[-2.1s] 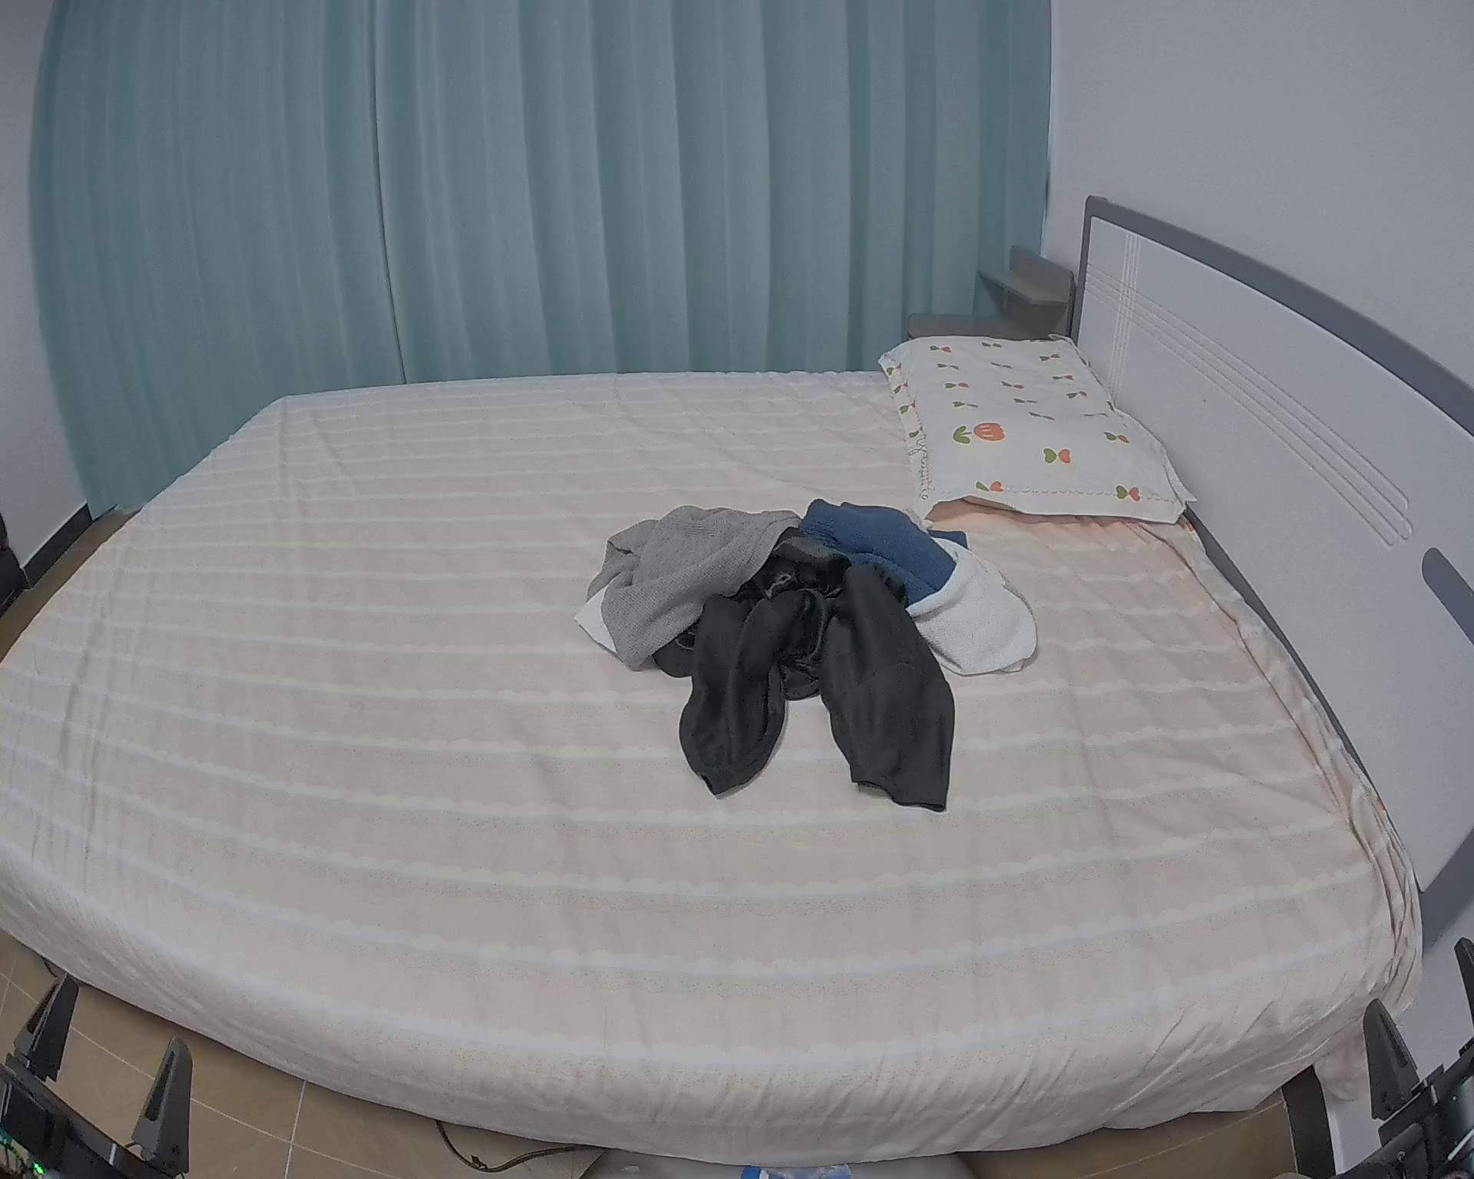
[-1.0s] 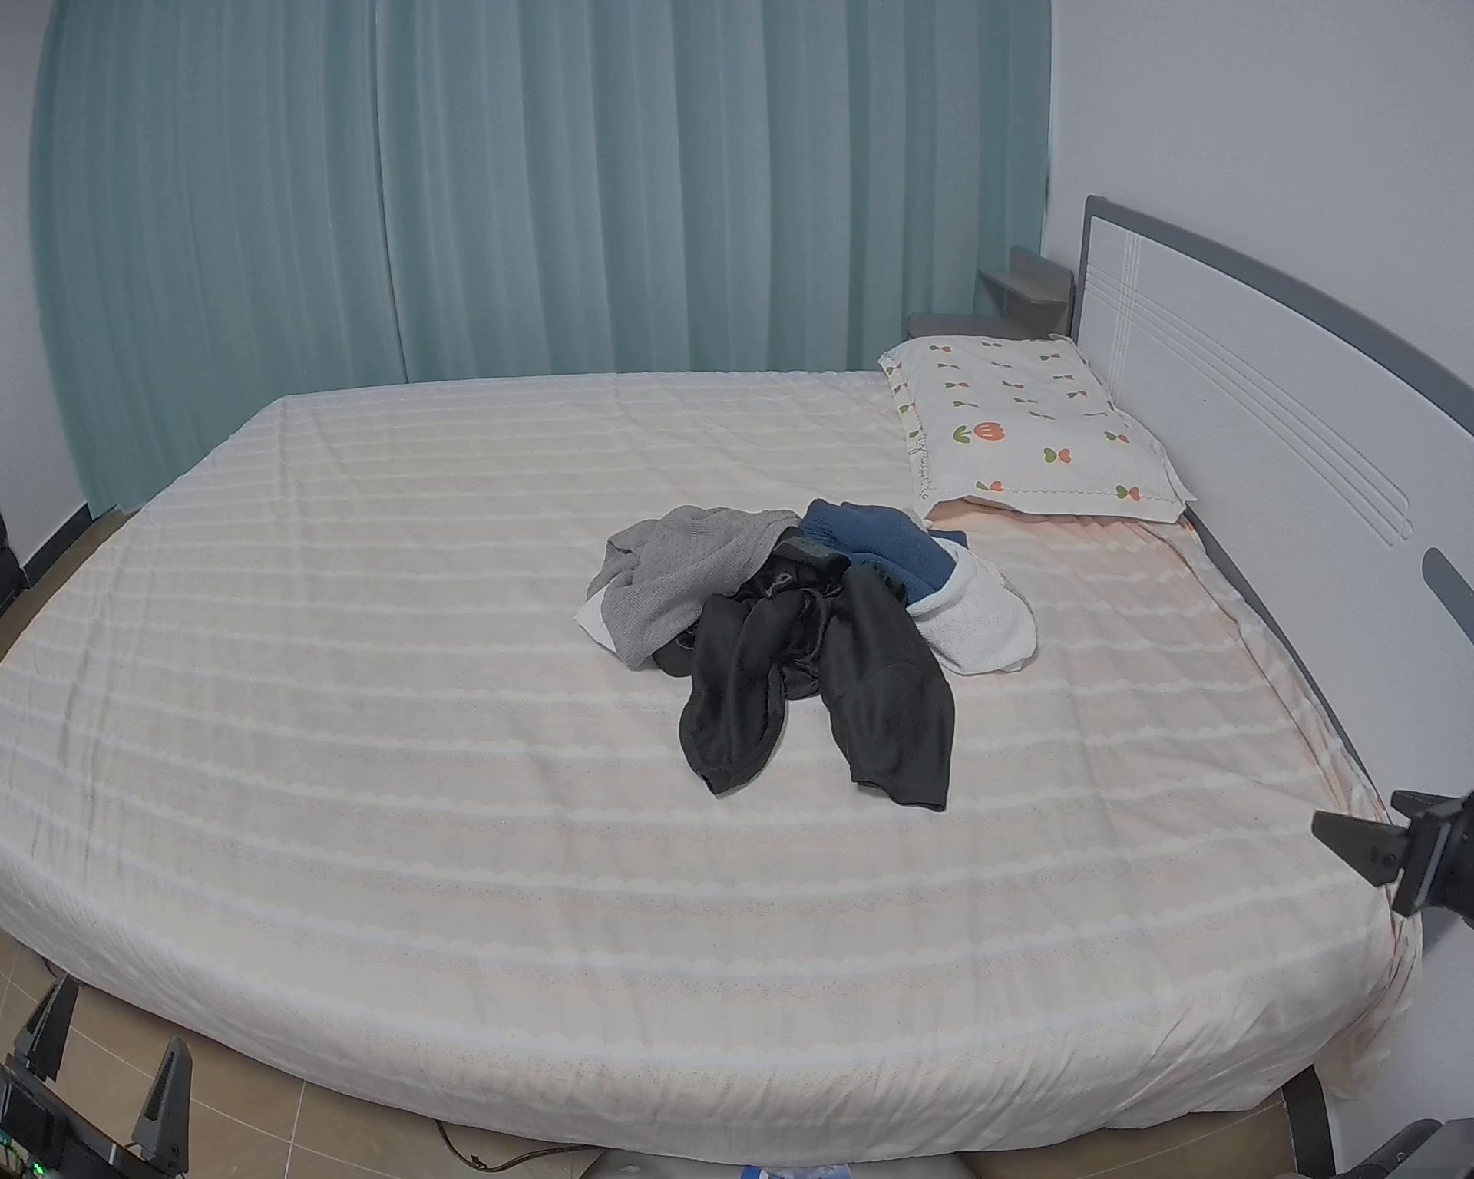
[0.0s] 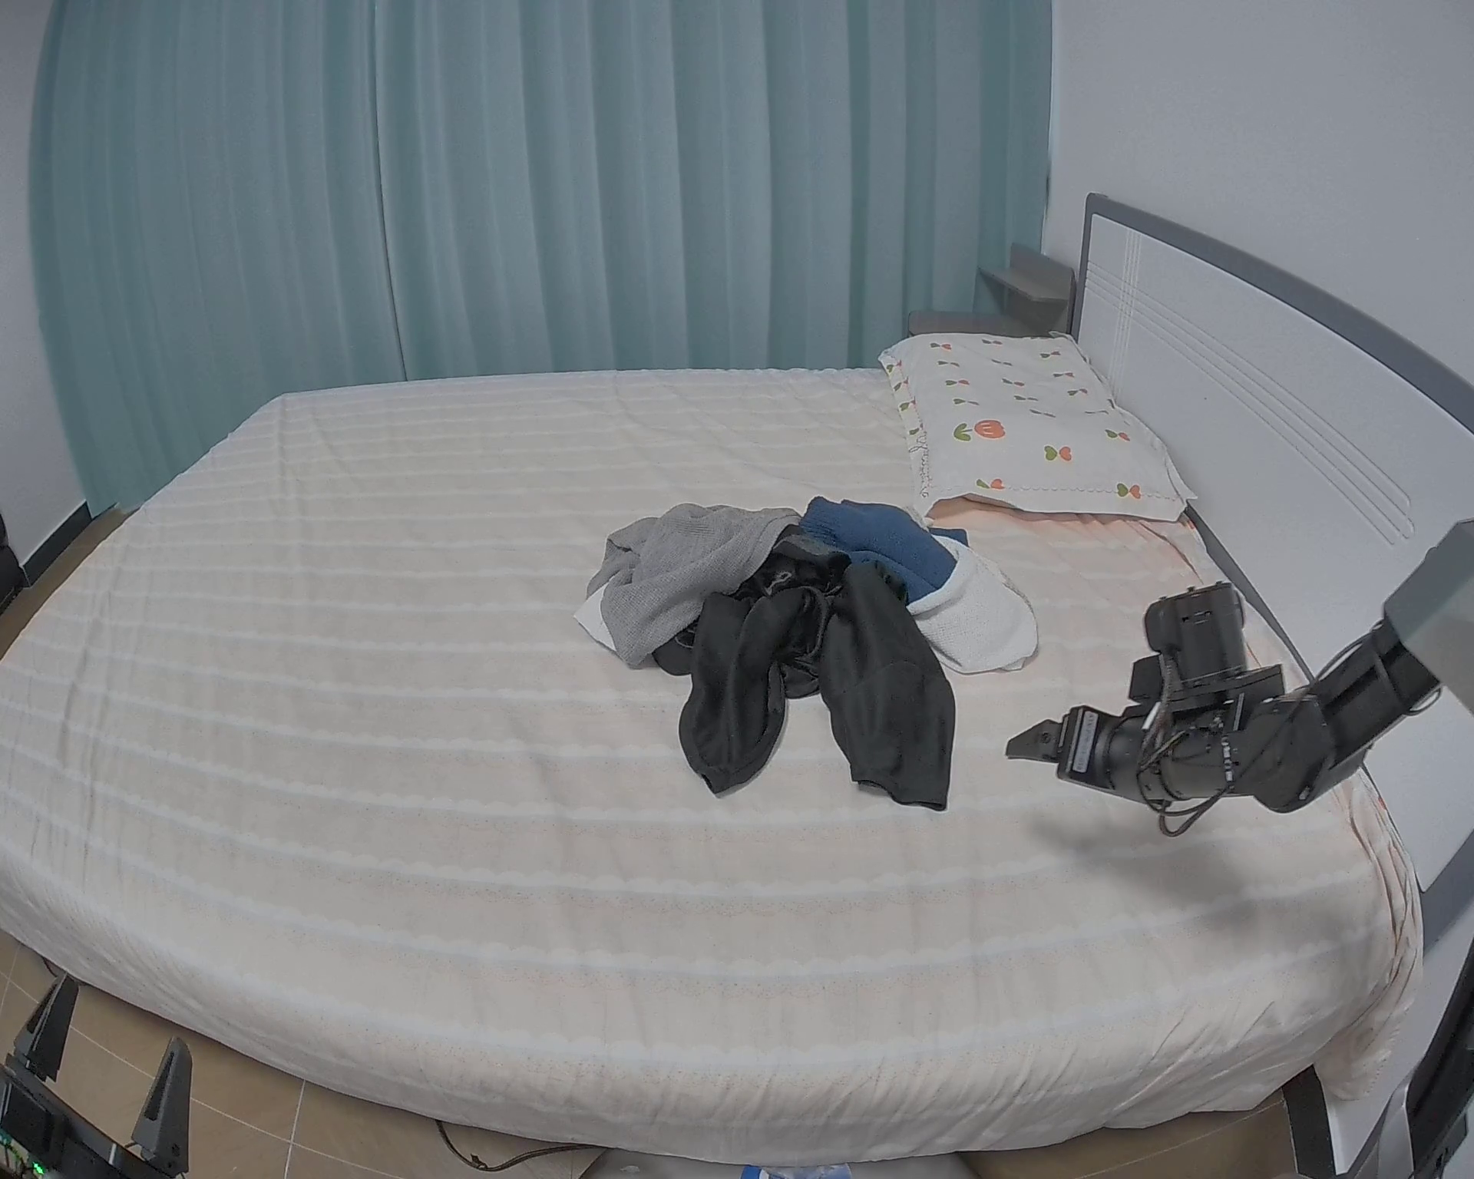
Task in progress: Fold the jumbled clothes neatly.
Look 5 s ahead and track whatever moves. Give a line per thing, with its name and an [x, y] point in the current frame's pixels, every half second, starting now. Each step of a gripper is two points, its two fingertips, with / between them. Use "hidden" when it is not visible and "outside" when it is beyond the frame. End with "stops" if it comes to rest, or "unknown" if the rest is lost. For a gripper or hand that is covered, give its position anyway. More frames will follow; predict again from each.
black T-shirt: [822, 675] [822, 675] [822, 675] [820, 675] [820, 670] [838, 728] [857, 746] [875, 764] stops
robot's left gripper: [75, 982]/[180, 1042] [75, 982]/[180, 1042] [75, 982]/[180, 1042] [75, 982]/[180, 1042] [75, 982]/[180, 1042] [75, 982]/[181, 1043] [50, 960]/[146, 1016] [81, 898]/[182, 975] [188, 851]/[297, 922] [359, 830]/[477, 883] [559, 811]/[683, 843]
robot's right gripper: [1014, 739]/[1103, 767] [912, 757]/[1000, 789] [863, 741]/[950, 770] [898, 756]/[905, 758] [917, 750]/[924, 754] [965, 774]/[971, 778] [1018, 749]/[1022, 752] [1018, 746]/[1022, 748] [1014, 743]/[1019, 745] [1026, 722]/[1031, 724] [1035, 709]/[1039, 713]

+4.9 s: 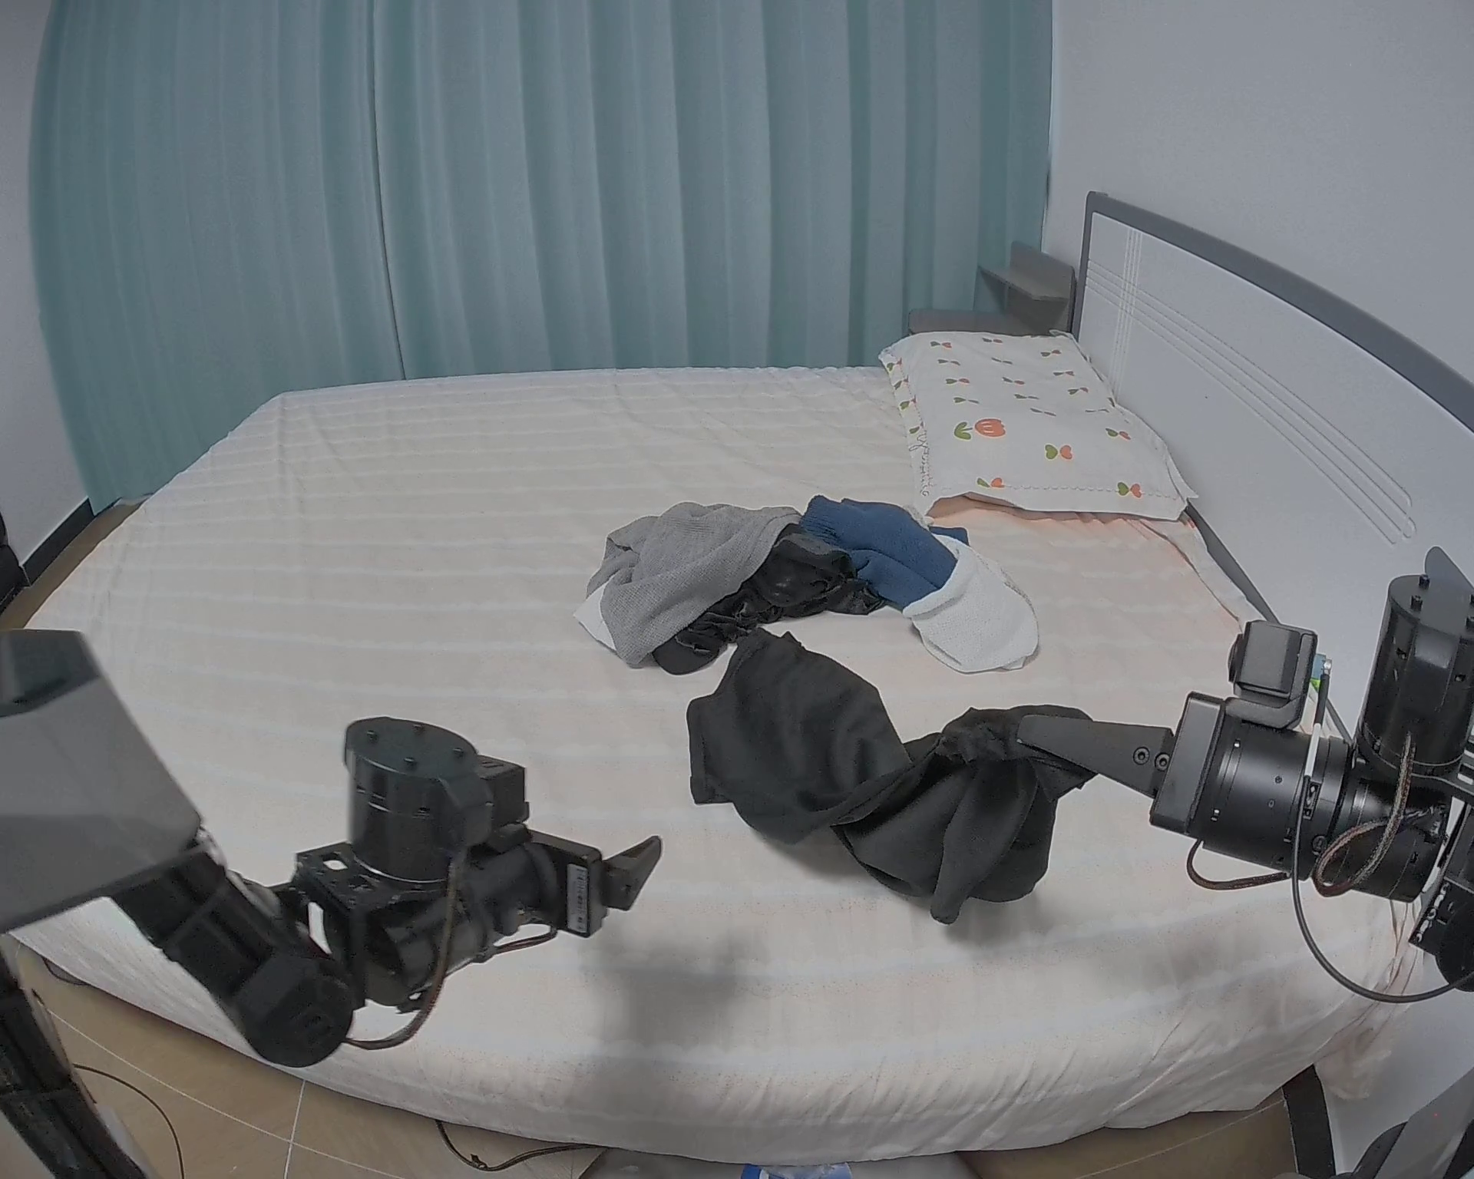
black T-shirt: [877, 774] [884, 767] [882, 744] [922, 750] [939, 768] [922, 806] [897, 829] [856, 805] [853, 807] [848, 790] [834, 771]
robot's left gripper: [523, 813]/[649, 846] [642, 814]/[759, 841] [678, 839]/[793, 856] [663, 808]/[782, 811] [674, 818]/[785, 813] [706, 817]/[714, 816] [635, 671]/[644, 668] [585, 689]/[592, 684] [585, 713]/[591, 708] [572, 695]/[578, 690] [552, 680]/[557, 674]
robot's right gripper: [1033, 710]/[1037, 714] [1044, 677]/[1048, 680] [1013, 656]/[1018, 658] [1090, 614]/[1092, 616] [1177, 532]/[1176, 535] [1148, 589]/[1150, 592] [1093, 627]/[1098, 630] [1104, 589]/[1108, 595] stops

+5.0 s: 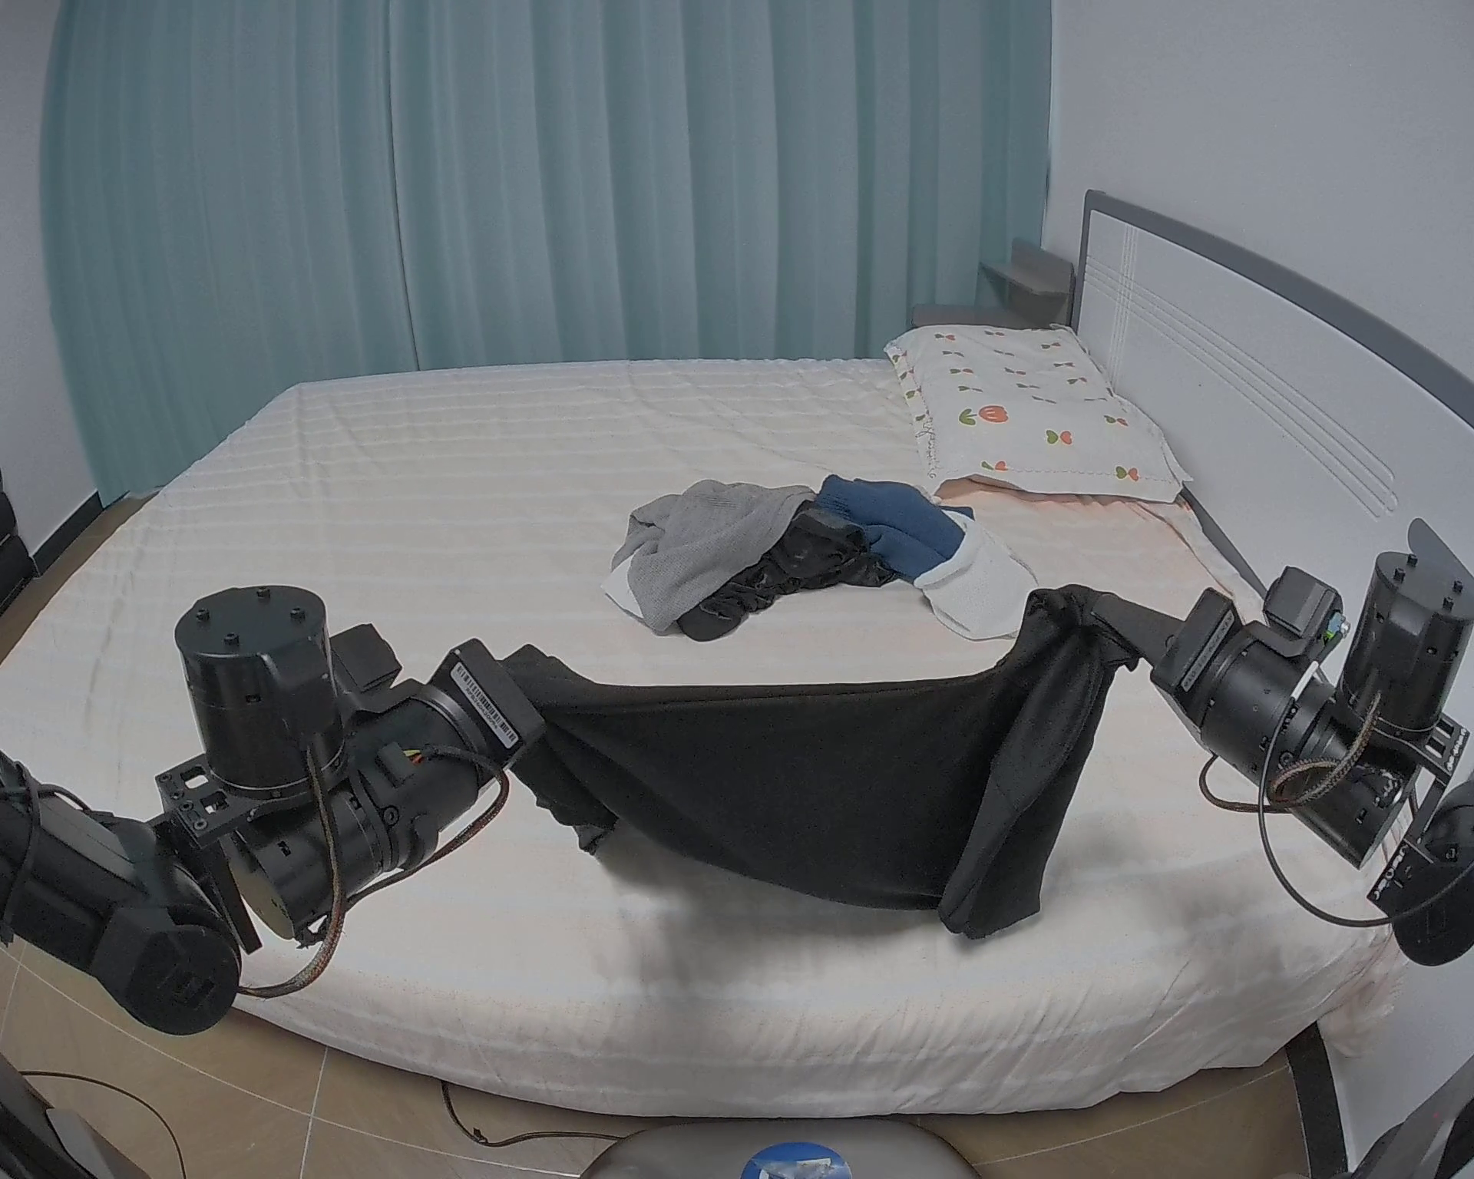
black T-shirt: [834, 771] [834, 753] [837, 756] [839, 759] [841, 763] [843, 768] [847, 762] [833, 718] [842, 622] [850, 636] [845, 723]
robot's left gripper: [552, 680]/[557, 674] [547, 671]/[552, 665] [545, 667]/[551, 661] [545, 666]/[551, 659] [545, 668]/[551, 662] [546, 673]/[552, 667] [553, 683]/[559, 677] [524, 653]/[529, 647] [479, 547]/[485, 538] [514, 501]/[520, 493] [563, 566]/[569, 560]
robot's right gripper: [1109, 592]/[1114, 598] [1108, 557]/[1113, 564] [1098, 551]/[1103, 558] [1090, 547]/[1094, 554] [1079, 558]/[1083, 565] [1080, 558]/[1085, 565] [1089, 552]/[1093, 560] [1165, 451]/[1168, 460] [1285, 183]/[1289, 195] [1212, 230]/[1217, 239] [1117, 322]/[1123, 329]

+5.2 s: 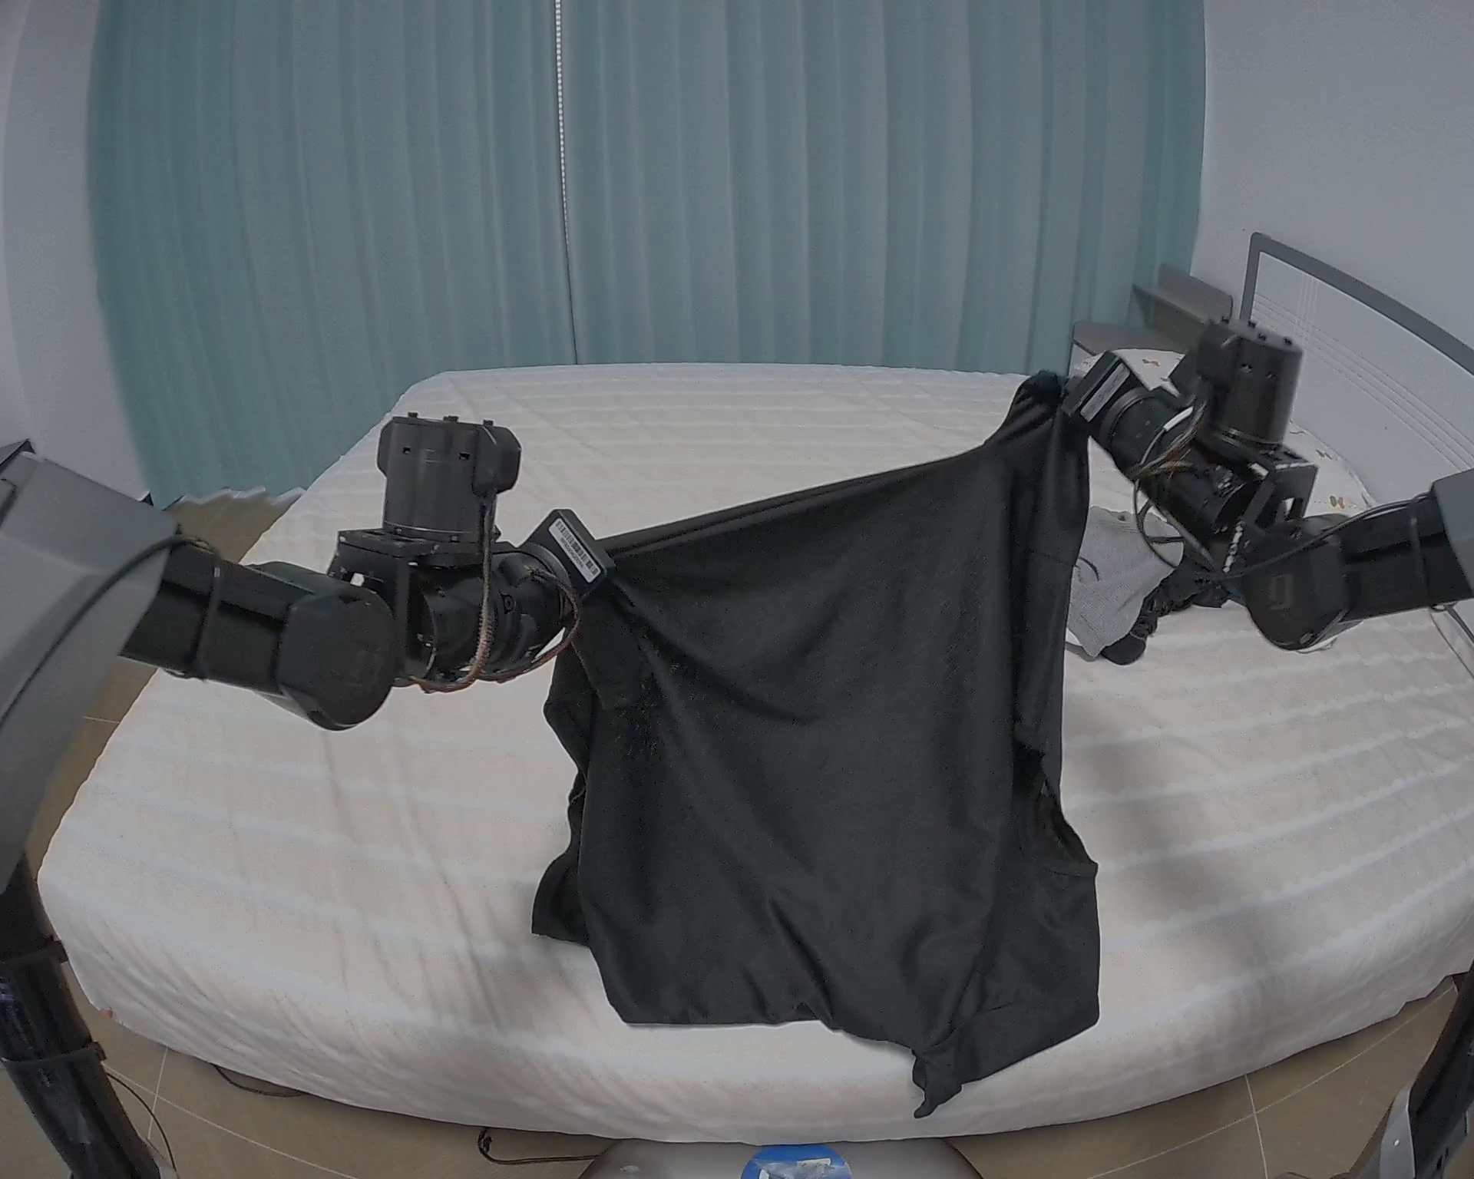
black T-shirt: [841, 769] [836, 814] [831, 859] [827, 880] stops
robot's left gripper: [592, 592]/[598, 586] [628, 665]/[633, 660] [591, 766]/[661, 699] [536, 794]/[605, 727] [520, 808]/[591, 733] [504, 856]/[571, 776] [501, 891]/[567, 810] [500, 903]/[568, 823] [495, 936]/[573, 867] [526, 938]/[610, 877] [543, 945]/[548, 942]
robot's right gripper: [1079, 390]/[1085, 396] [1020, 518]/[1025, 523] [958, 610]/[1030, 657] [978, 651]/[1052, 691] [959, 679]/[1040, 704] [912, 731]/[1000, 730] [924, 756]/[977, 753] [986, 727]/[991, 727] [951, 717]/[1015, 727] [974, 704]/[1054, 727] [982, 711]/[1063, 734]

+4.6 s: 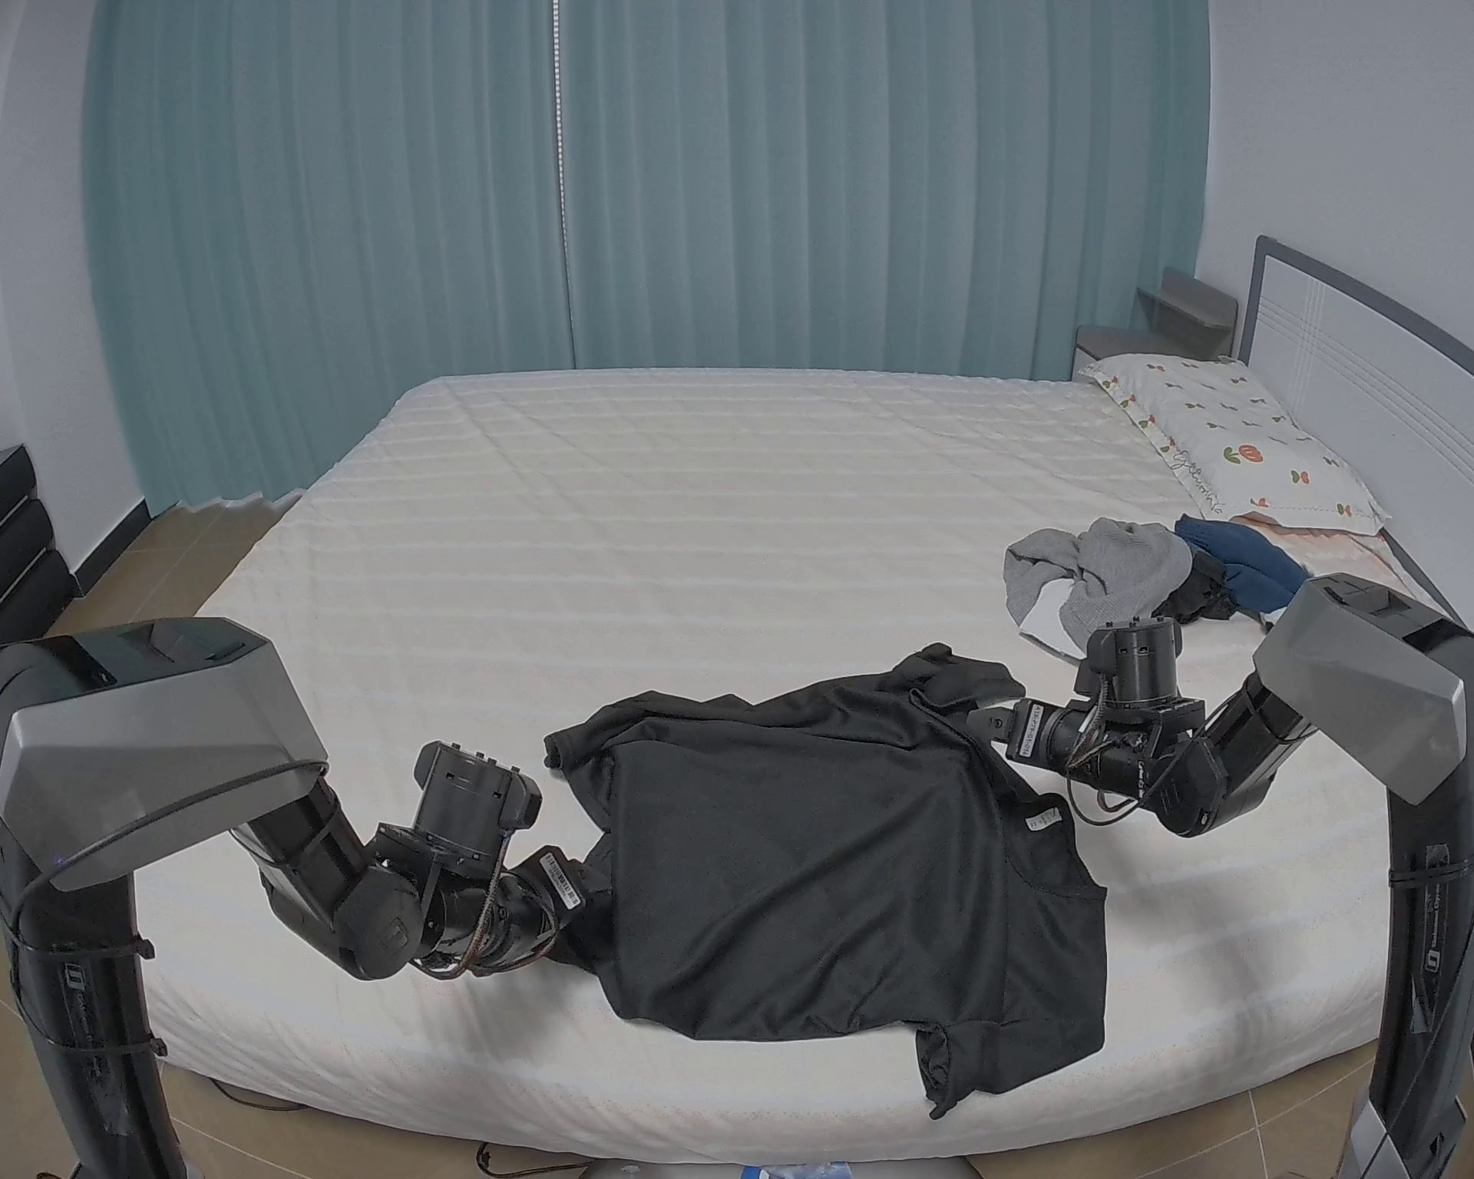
black T-shirt: [841, 873] [829, 873] [808, 873] [778, 875] [778, 877] [777, 863] [777, 849] [777, 836] [778, 822] stops
robot's left gripper: [534, 935]/[605, 887] [521, 954]/[527, 952] [411, 955]/[417, 953] [313, 953]/[319, 953] [328, 969]/[334, 969] [337, 985]/[342, 984] [347, 975]/[353, 975] [352, 969]/[358, 968] [363, 966]/[369, 965] [327, 957]/[425, 934] [394, 927]/[475, 873]
robot's right gripper: [978, 708]/[1059, 730] [983, 712]/[1064, 735] [981, 719]/[1062, 742] [966, 734]/[1048, 754] [971, 749]/[994, 749] [1037, 675]/[1041, 676] [1015, 666]/[1089, 692] [1039, 729]/[1110, 772] [1032, 833]/[1099, 888] [997, 895]/[1069, 943] [976, 919]/[1051, 962]

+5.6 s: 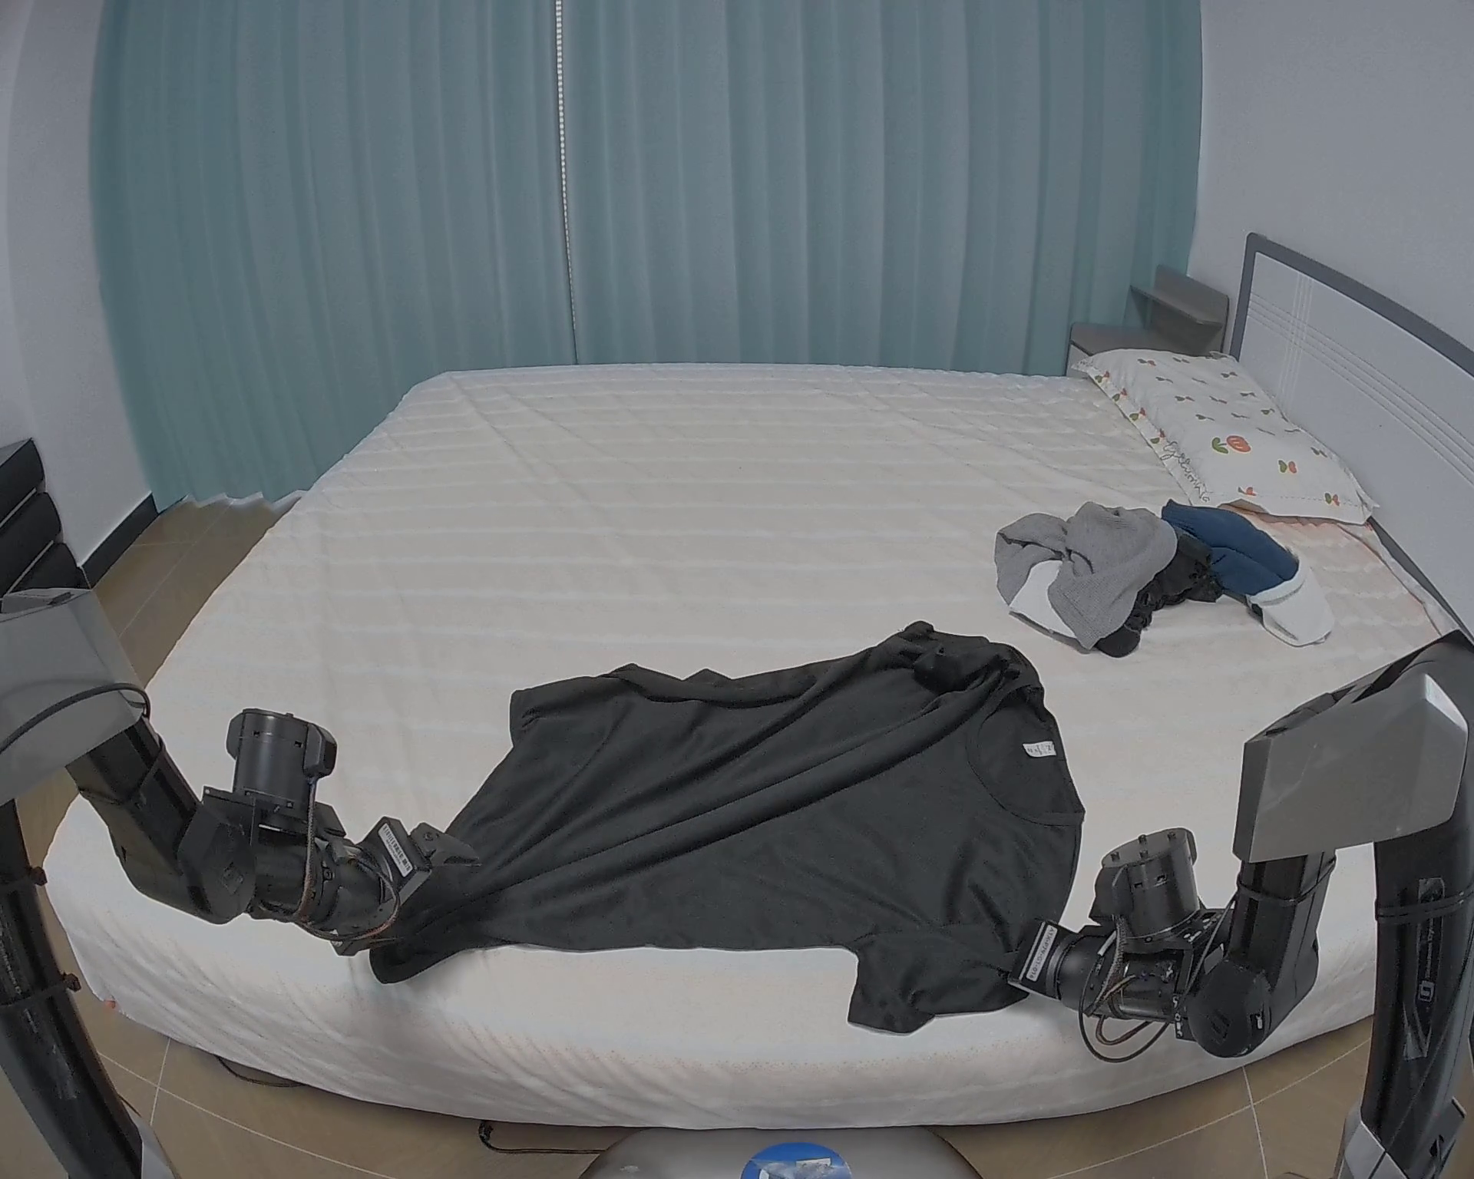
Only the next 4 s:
black T-shirt: [778, 818] [791, 826] [803, 835] [808, 844] [801, 854] [795, 864] stops
robot's left gripper: [407, 929]/[474, 861] [389, 954]/[454, 892] [396, 980]/[465, 923] [420, 975]/[497, 926] [469, 982]/[477, 979] [428, 1026]/[433, 1025] [416, 1041]/[426, 1041] [375, 1017]/[475, 1012] [373, 972]/[465, 950]
robot's right gripper: [1006, 950]/[1010, 952] [1096, 947]/[1100, 948] [1137, 962]/[1141, 962] [1137, 958]/[1141, 958] [1134, 959]/[1139, 959] [1131, 973]/[1135, 973] [1134, 994]/[1139, 993] [1091, 942]/[1171, 945] [1117, 878]/[1193, 892]

